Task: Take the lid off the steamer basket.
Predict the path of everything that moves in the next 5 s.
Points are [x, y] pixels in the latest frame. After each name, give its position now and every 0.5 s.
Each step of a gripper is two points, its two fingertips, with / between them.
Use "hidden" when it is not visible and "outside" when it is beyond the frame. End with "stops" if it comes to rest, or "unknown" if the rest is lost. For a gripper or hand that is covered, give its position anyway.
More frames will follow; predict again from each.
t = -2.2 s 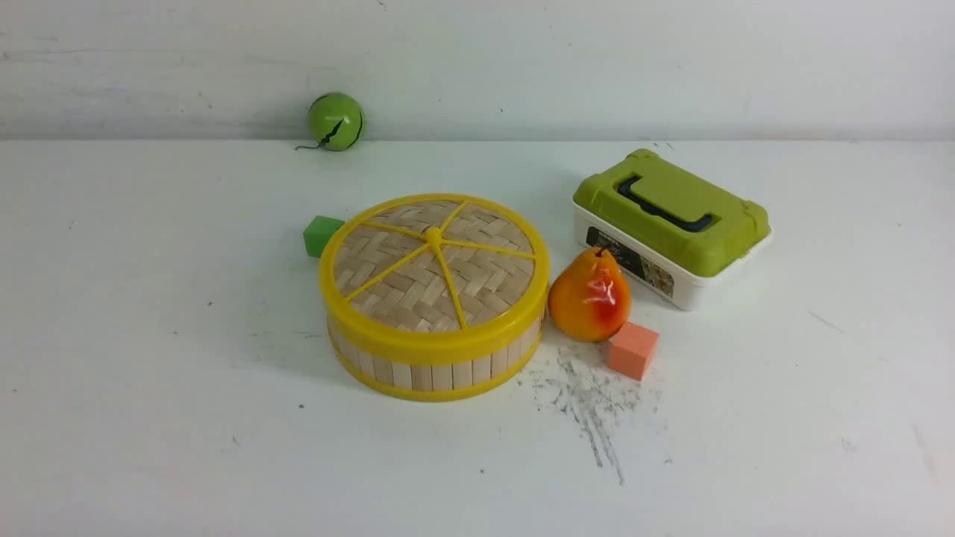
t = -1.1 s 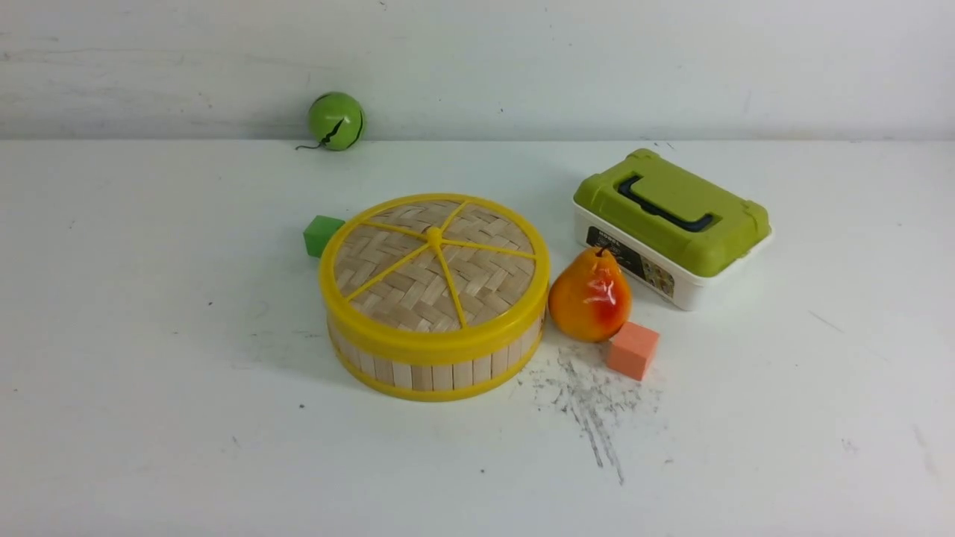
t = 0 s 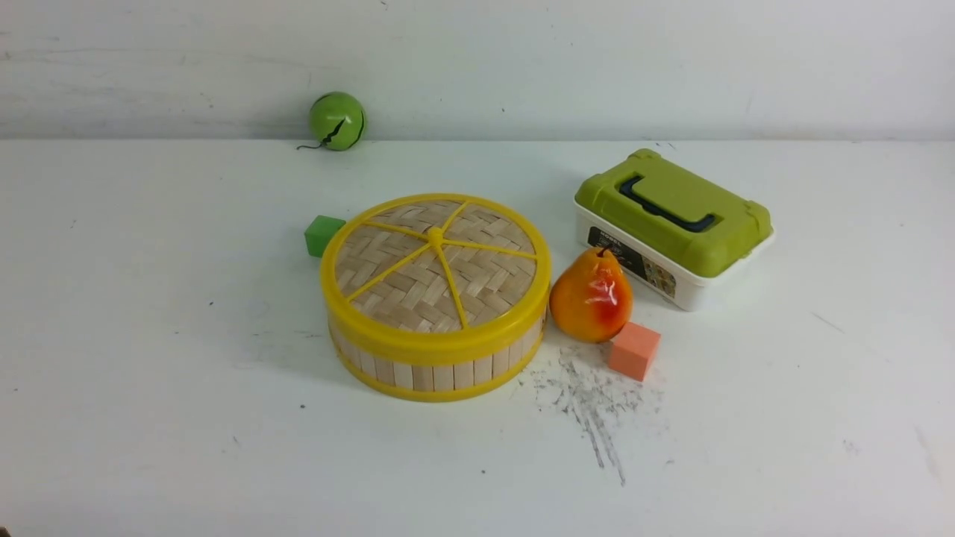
woven steamer lid with yellow rim: [436, 272] [436, 272] [436, 272] [436, 272] [436, 272] [436, 272] [436, 272] [436, 272] [423, 247] [244, 172] [154, 246]
robot's left gripper: outside outside outside outside [295, 248]/[295, 248] [405, 175]/[405, 175] [434, 209]/[465, 218] [426, 218]/[461, 229] [431, 232]/[443, 236] [237, 42]/[253, 47] [128, 245]/[143, 244]

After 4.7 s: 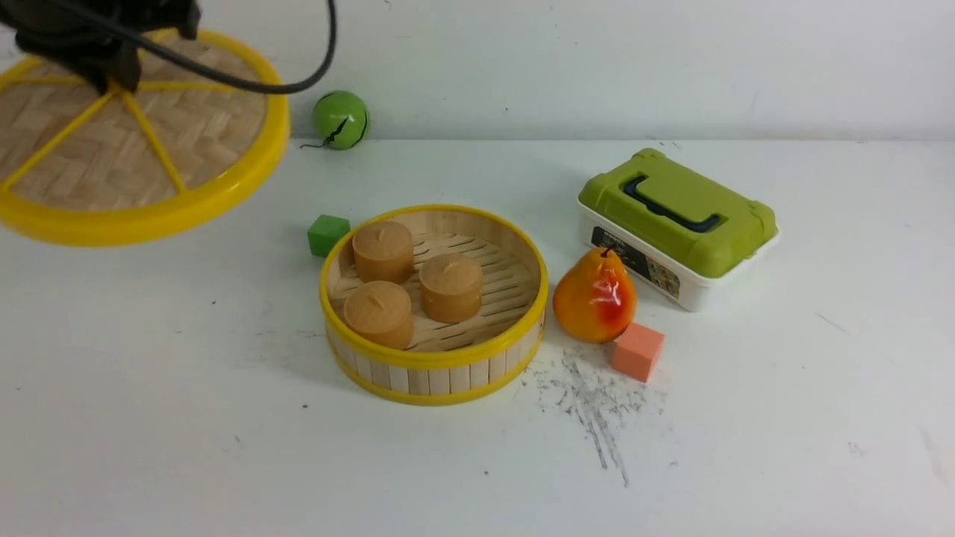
woven steamer lid with yellow rim: [130, 133] [171, 322] [184, 346] stops
robot's left gripper: [114, 79]/[132, 81] [157, 297]/[171, 296] [163, 296]/[195, 292] outside outside outside outside outside stops

